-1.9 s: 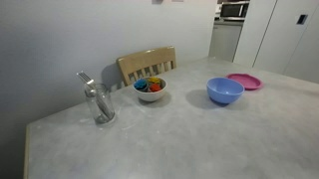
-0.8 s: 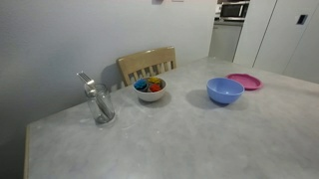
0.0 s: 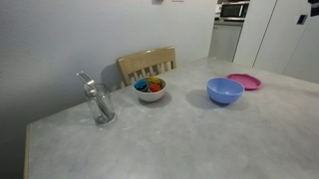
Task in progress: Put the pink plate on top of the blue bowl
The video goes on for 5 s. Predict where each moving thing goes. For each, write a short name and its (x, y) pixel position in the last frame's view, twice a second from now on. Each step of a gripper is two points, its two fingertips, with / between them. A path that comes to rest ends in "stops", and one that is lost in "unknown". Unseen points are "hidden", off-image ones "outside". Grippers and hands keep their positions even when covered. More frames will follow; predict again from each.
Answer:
gripper: outside/(315, 15) (277, 35)/(271, 39) (269, 59)/(267, 65) (265, 62)/(264, 68) (253, 69)/(250, 75) (247, 73)/(243, 80) (247, 83)/(243, 89) (241, 83)/(238, 88) (239, 86)/(238, 88) (239, 86)/(238, 86) (238, 80)/(238, 81)

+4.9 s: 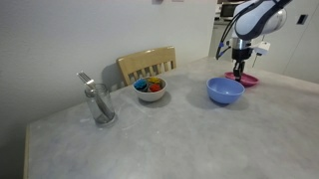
pink plate: (241, 79) (238, 73) (235, 67) (232, 63) (232, 68) (232, 73) (233, 78) (236, 83) (236, 85) (234, 85) (233, 85)
gripper: (238, 82)/(238, 82) (235, 67)/(234, 68) (231, 61)/(230, 62) (230, 62)/(230, 63) (225, 67)/(224, 68) (222, 73)/(220, 74) (222, 76)/(221, 77) (225, 83)/(223, 85) (224, 86)/(222, 88) (222, 86)/(221, 88) (221, 89)/(220, 90)

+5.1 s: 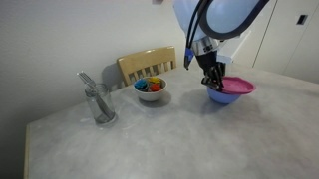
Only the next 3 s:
gripper: (220, 89)/(219, 90) (219, 87)/(218, 88) (219, 90)/(218, 92) (218, 90)/(216, 92) (219, 83)/(212, 93) (216, 77)/(206, 88) (216, 69)/(207, 75)

